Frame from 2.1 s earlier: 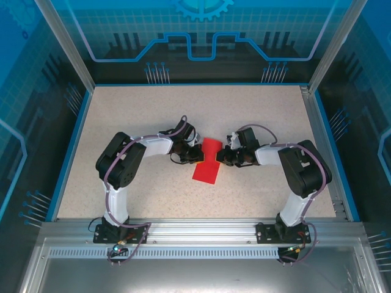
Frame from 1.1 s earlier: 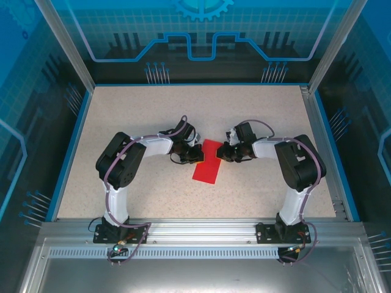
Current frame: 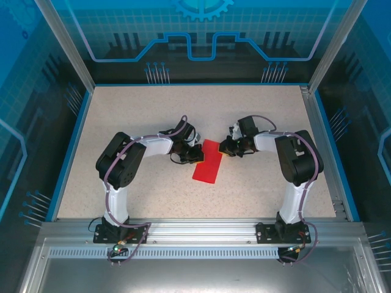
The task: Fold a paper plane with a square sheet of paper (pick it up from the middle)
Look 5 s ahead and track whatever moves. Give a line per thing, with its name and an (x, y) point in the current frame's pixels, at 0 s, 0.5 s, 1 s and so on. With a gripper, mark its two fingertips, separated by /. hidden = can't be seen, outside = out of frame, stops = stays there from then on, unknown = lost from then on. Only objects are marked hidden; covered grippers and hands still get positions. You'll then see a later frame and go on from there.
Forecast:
robot's left gripper: (202, 162)/(203, 162) (202, 162)/(203, 162) (202, 162)/(203, 162) (202, 162)/(203, 162) (202, 162)/(202, 162) (202, 162)/(203, 161) (198, 162)/(199, 162) (190, 158)/(194, 157) (186, 159)/(191, 157) (187, 160)/(192, 157) (188, 164)/(194, 161)
robot's right gripper: (219, 151)/(220, 152) (218, 146)/(220, 147) (219, 146)/(221, 147) (221, 146)/(222, 146) (220, 142)/(221, 143) (221, 144)/(222, 144) (223, 136)/(228, 138) (210, 160)/(217, 161) (209, 164)/(215, 166) stops

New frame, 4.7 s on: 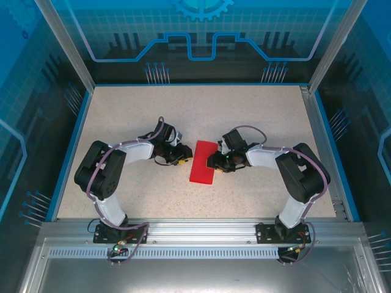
robot's left gripper: (187, 160)/(192, 158) (187, 169)/(193, 165) (188, 176)/(193, 172) (190, 177)/(195, 173) (193, 173)/(195, 171) (196, 168)/(198, 166) (198, 164)/(199, 164) (198, 164)/(199, 164) (199, 164)/(199, 163) (194, 166)/(200, 161) (186, 164)/(192, 160)
robot's right gripper: (208, 166)/(215, 168) (209, 166)/(215, 168) (209, 166)/(215, 168) (209, 166)/(215, 168) (208, 166)/(215, 168) (209, 163)/(218, 164) (197, 180)/(209, 175) (191, 179)/(201, 172) (197, 176)/(202, 173) (202, 174)/(203, 173) (215, 168)/(216, 168)

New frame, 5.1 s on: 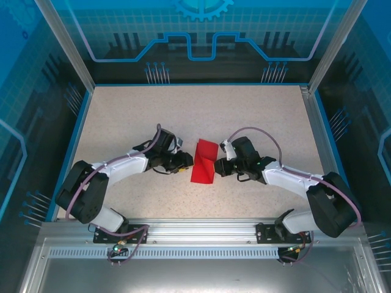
robot's left gripper: (188, 167)/(193, 165) (195, 178)/(199, 177) (194, 178)/(197, 177) (188, 176)/(192, 175) stops

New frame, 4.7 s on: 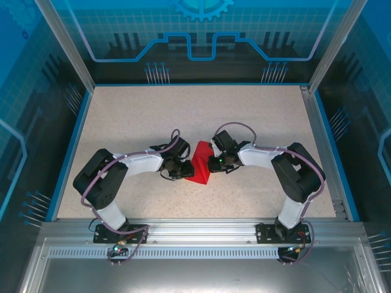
robot's left gripper: (188, 176)/(192, 175) (188, 176)/(192, 175) (188, 176)/(192, 175) (188, 176)/(192, 175) (188, 176)/(192, 175) (191, 171)/(192, 171) (200, 161)/(200, 161) (201, 165)/(201, 165) stops
robot's right gripper: (210, 168)/(212, 168) (210, 169)/(212, 168) (211, 168)/(213, 168) (210, 168)/(212, 168) (210, 168)/(212, 168) (211, 168)/(212, 168) (211, 168)/(212, 168) (211, 168)/(212, 168) (209, 168)/(213, 167) (206, 163)/(208, 163) (198, 176)/(199, 176)

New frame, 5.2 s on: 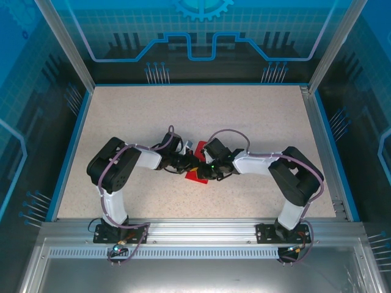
robot's right gripper: (199, 176)/(200, 176) (201, 177)/(202, 177) (201, 173)/(203, 173) (200, 175)/(202, 175) (201, 177)/(203, 178) (204, 180)/(205, 180) (202, 180)/(203, 181) (203, 183)/(204, 183) (204, 184)/(205, 185) (207, 185)/(209, 185) (198, 178)/(199, 178)

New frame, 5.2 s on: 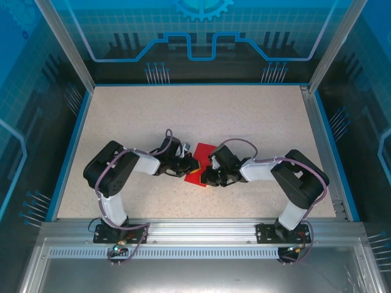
robot's left gripper: (200, 168)/(200, 168) (198, 167)/(198, 167) (193, 163)/(193, 163) (189, 158)/(189, 158) (198, 161)/(198, 161) (197, 165)/(197, 165) stops
robot's right gripper: (201, 182)/(203, 182) (202, 182)/(203, 182) (203, 181)/(204, 182) (203, 181)/(204, 182) (203, 181)/(204, 182) (203, 180)/(204, 180) (197, 173)/(199, 174) (198, 175)/(200, 176) (203, 182)/(204, 182) (206, 186)/(208, 186) (202, 177)/(204, 177)

